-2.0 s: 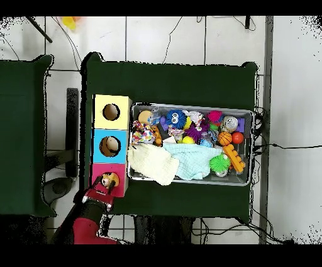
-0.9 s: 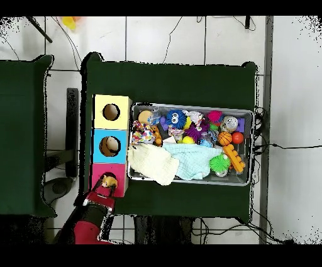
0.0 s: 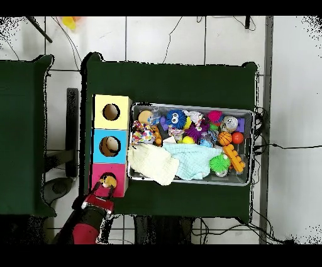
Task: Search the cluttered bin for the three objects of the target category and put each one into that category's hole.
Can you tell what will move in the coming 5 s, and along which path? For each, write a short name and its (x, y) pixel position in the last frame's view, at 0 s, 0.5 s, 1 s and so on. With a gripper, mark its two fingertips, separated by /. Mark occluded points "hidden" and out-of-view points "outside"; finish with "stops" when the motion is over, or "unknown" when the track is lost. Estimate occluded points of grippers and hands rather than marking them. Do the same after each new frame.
gripper: (103, 183)/(113, 187) (101, 184)/(111, 188) (111, 180)/(121, 184) (118, 182)/(118, 182) (118, 182)/(118, 182) (114, 185)/(114, 185) (111, 189)/(111, 189) stops

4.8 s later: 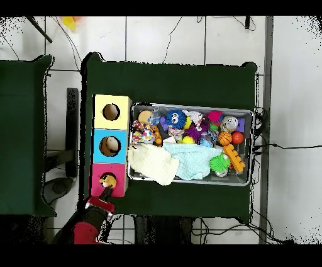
gripper: (111, 189)/(111, 189) (111, 186)/(111, 186) (110, 182)/(110, 182) (110, 176)/(110, 176) (108, 169)/(108, 169) (109, 161)/(109, 161) (111, 157)/(111, 157) (112, 156)/(112, 156) (111, 160)/(111, 160) (115, 158)/(115, 158) (128, 149)/(128, 149)

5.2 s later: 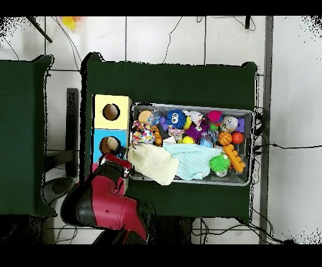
gripper: (126, 148)/(126, 148) (117, 153)/(117, 153) (113, 158)/(113, 158) (113, 159)/(113, 159) (113, 159)/(113, 159) (113, 161)/(113, 161) (113, 164)/(113, 164) (113, 164)/(113, 164) (112, 167)/(112, 167) (111, 171)/(111, 171) (108, 179)/(108, 179)

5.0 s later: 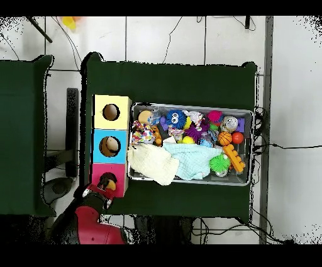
gripper: (108, 179)/(108, 179) (108, 180)/(108, 180) (109, 180)/(109, 180) (109, 179)/(109, 179) (107, 180)/(107, 180) (105, 183)/(105, 183) (94, 208)/(94, 208) (94, 211)/(94, 211) (99, 203)/(99, 203) (117, 183)/(117, 183) (143, 173)/(143, 173)

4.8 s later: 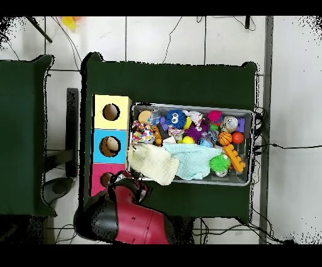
gripper: (137, 174)/(137, 174) (154, 168)/(154, 168) (162, 158)/(162, 158) (165, 146)/(165, 146) (168, 136)/(168, 136) (171, 129)/(171, 129) (171, 126)/(175, 127) (169, 126)/(178, 129) (164, 128)/(174, 130) (164, 130)/(174, 132) (165, 138)/(175, 140)

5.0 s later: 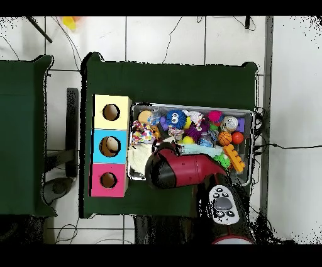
light blue cloth: (192, 160) (192, 160) (194, 160) (195, 159) (196, 159) (194, 160) (185, 161) (169, 155) (159, 145) (167, 136) (170, 132)
blue spiky ball with eyes: (176, 118) (176, 118) (176, 118) (176, 118) (176, 118) (176, 118) (176, 118) (176, 118) (176, 118) (165, 130) (160, 135)
gripper: (165, 139)/(175, 141) (169, 150)/(178, 152) (176, 153)/(185, 155) (177, 157)/(186, 159) (185, 158)/(185, 158) (179, 159)/(179, 159) (168, 160)/(168, 160) (155, 155)/(155, 155) (144, 150)/(154, 152) (144, 149)/(155, 151) (152, 148)/(163, 151)

